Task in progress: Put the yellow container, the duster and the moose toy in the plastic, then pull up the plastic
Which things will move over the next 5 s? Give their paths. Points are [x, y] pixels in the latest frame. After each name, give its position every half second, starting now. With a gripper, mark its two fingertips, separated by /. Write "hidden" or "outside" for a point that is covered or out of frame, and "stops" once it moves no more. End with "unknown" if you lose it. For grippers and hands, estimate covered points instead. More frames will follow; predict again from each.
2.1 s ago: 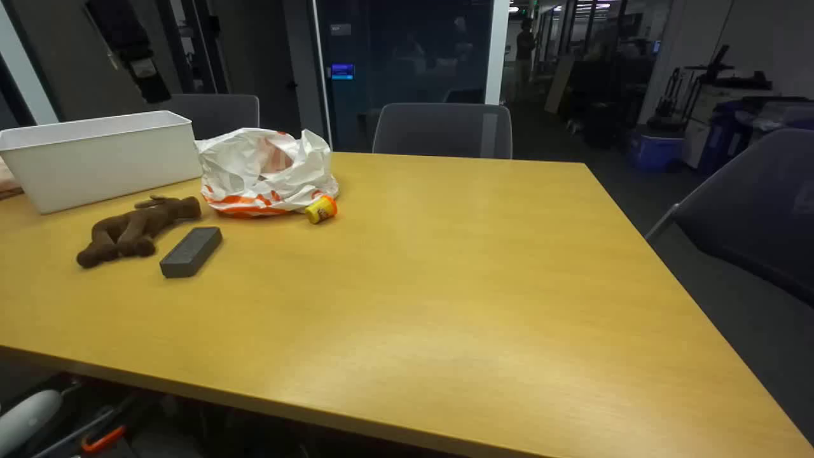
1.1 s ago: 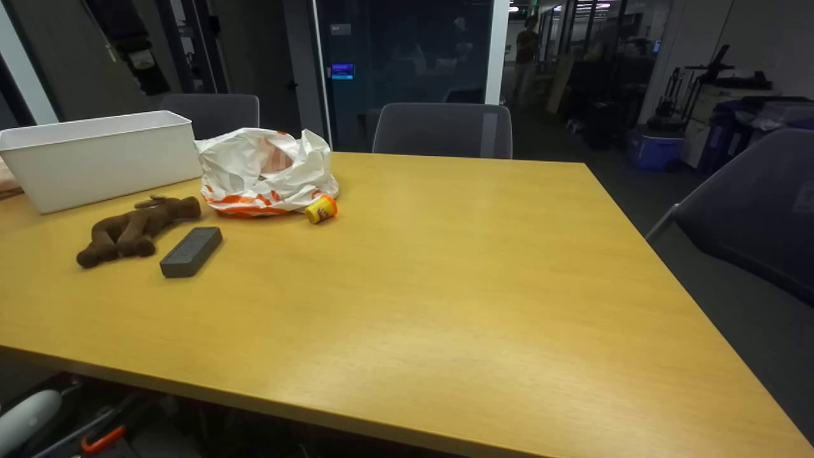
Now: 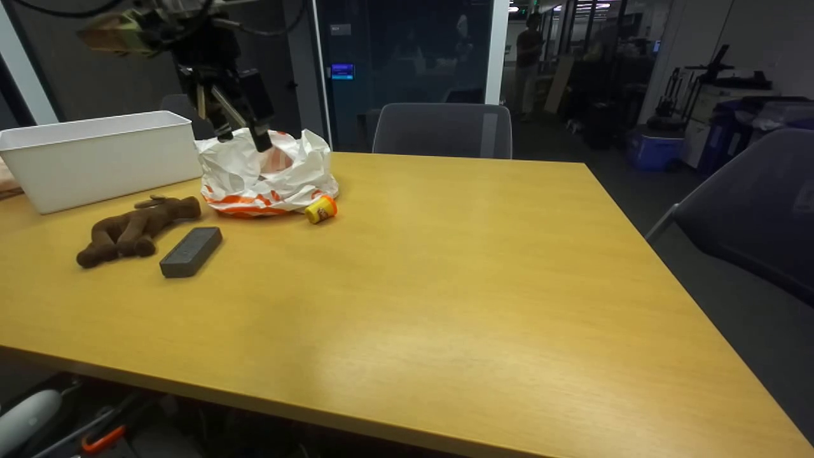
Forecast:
yellow container with orange lid: [322, 210] [322, 210] [322, 210] [322, 210] [323, 209] [325, 209] [320, 206] [311, 201] [296, 180] [282, 160] [266, 149]
gripper: [264, 150]/[228, 141] [288, 169]/[248, 161] [312, 183]/[273, 174] [326, 196]/[287, 187] [345, 208]/[309, 200] [345, 216]/[310, 208] [342, 217]/[322, 212] [327, 209]/[307, 206] [269, 170]/[248, 174] [282, 149]/[263, 157] [279, 147]/[259, 152]

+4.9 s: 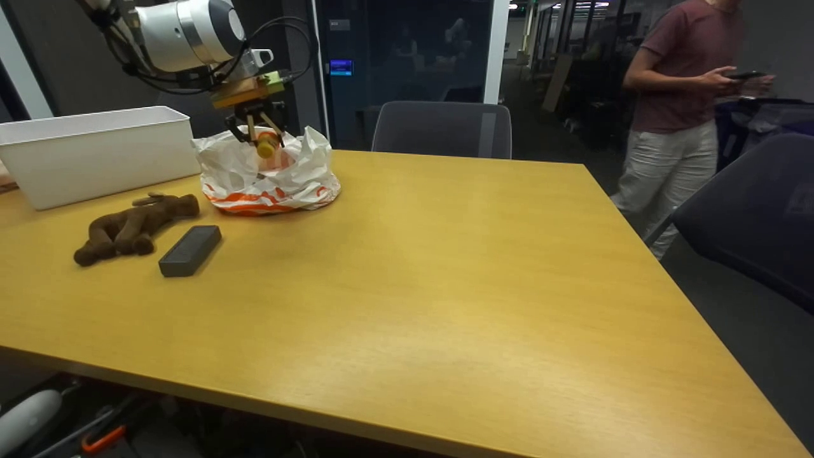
yellow container with orange lid: [267, 145] [258, 176] [252, 178] stops
dark grey duster: [191, 252] [191, 252] [191, 252] [191, 252] [191, 252] [191, 252] [193, 247] [221, 212] [259, 165] [268, 160] [267, 169]
gripper: [283, 147]/[264, 153] [279, 139]/[243, 145] [263, 152]/[223, 151] [236, 175]/[194, 171] [228, 195]/[185, 189] [216, 242]/[173, 235] [207, 262]/[178, 259] [238, 219]/[210, 223] [277, 168]/[254, 176] [283, 162]/[262, 169] [276, 158]/[245, 163]

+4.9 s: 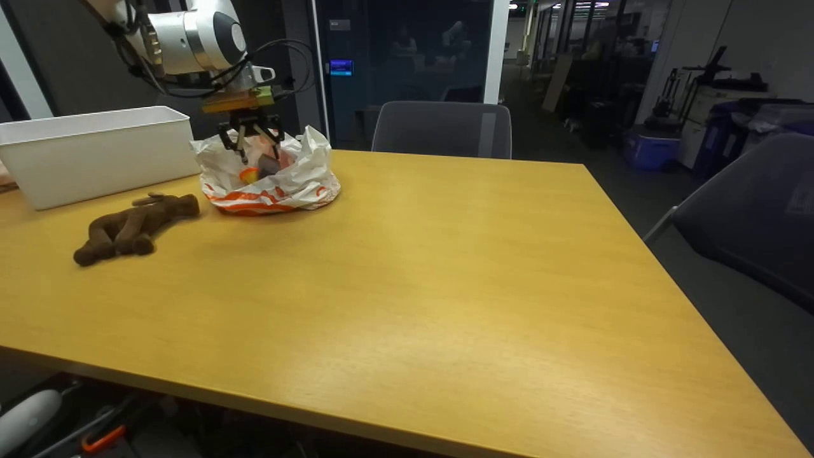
brown plush moose: [135, 229] [135, 229] [135, 229] [133, 228] [133, 228] [138, 225] [146, 198] [195, 153] [262, 116] [271, 127] [270, 164]
gripper: [277, 159]/[248, 164] [265, 159]/[228, 163] [223, 183]/[180, 181] [171, 237]/[120, 228] [153, 239]/[111, 234] [149, 239]/[137, 238] [139, 210]/[133, 210] [194, 162]/[189, 164] [271, 121]/[268, 124] [277, 132]/[273, 134] [277, 176]/[272, 176]

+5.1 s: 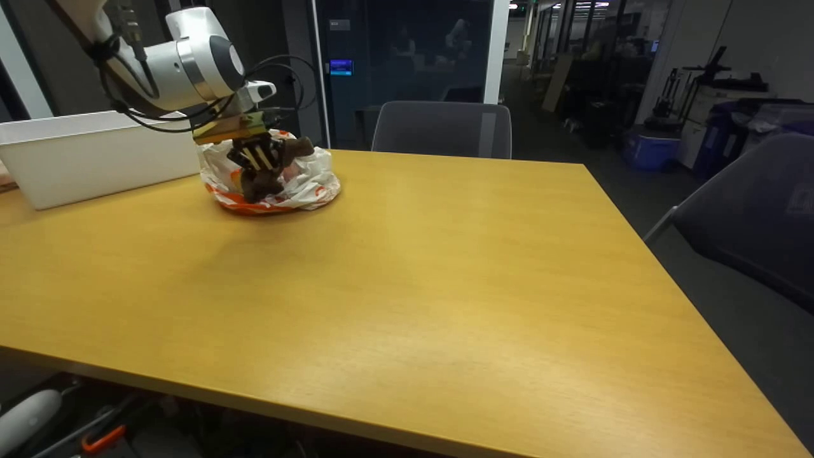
yellow container with orange lid: [242, 181] [220, 179] hidden hidden hidden hidden hidden hidden hidden hidden hidden
brown plush moose: [270, 169] [251, 168] [235, 163] [226, 162] stops
white and orange plastic bag: [267, 174] [249, 173] [242, 172] stops
gripper: [275, 181]/[270, 182] [256, 181]/[252, 182] [239, 171]/[235, 173] [235, 168]/[216, 173] [254, 130]/[218, 139] [276, 124]/[240, 124] [291, 153]/[255, 148] [285, 167]/[250, 163] [285, 174]/[251, 173] [268, 178]/[250, 178] [270, 176]/[264, 177]

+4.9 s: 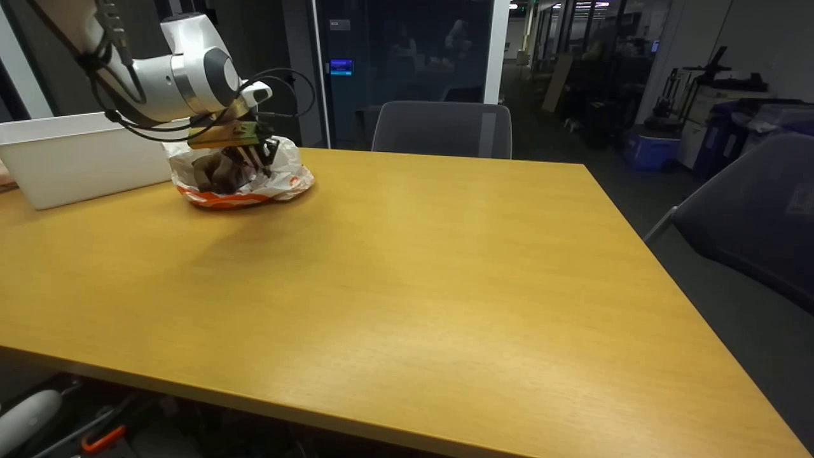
gripper: [269, 176]/[264, 177] [272, 173]/[265, 174] [235, 154]/[229, 156] [223, 125]/[218, 128] [221, 118]/[206, 122] [221, 132]/[182, 130] [192, 150]/[150, 145] [188, 151]/[147, 151] [205, 154]/[173, 157] [187, 160]/[176, 162] [202, 146]/[194, 148]

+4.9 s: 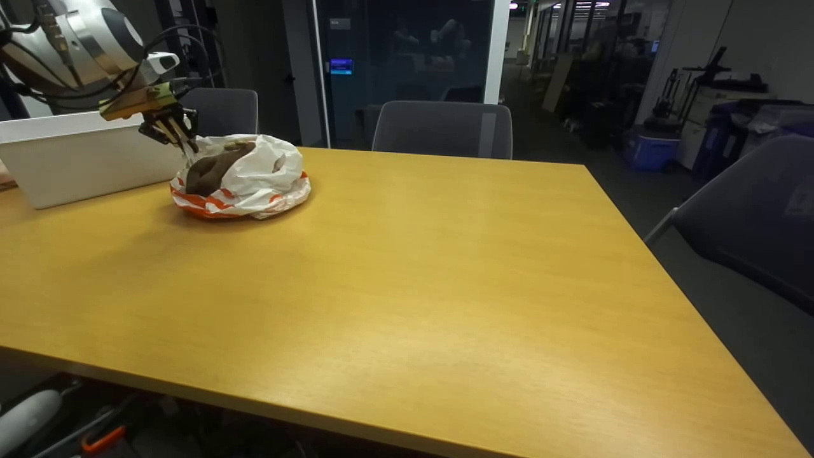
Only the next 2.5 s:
gripper: [197, 151]/[190, 153] [204, 121]/[198, 124] [190, 119]/[183, 122] [207, 140]/[193, 146] [193, 134]/[158, 147] [178, 99]/[144, 112]

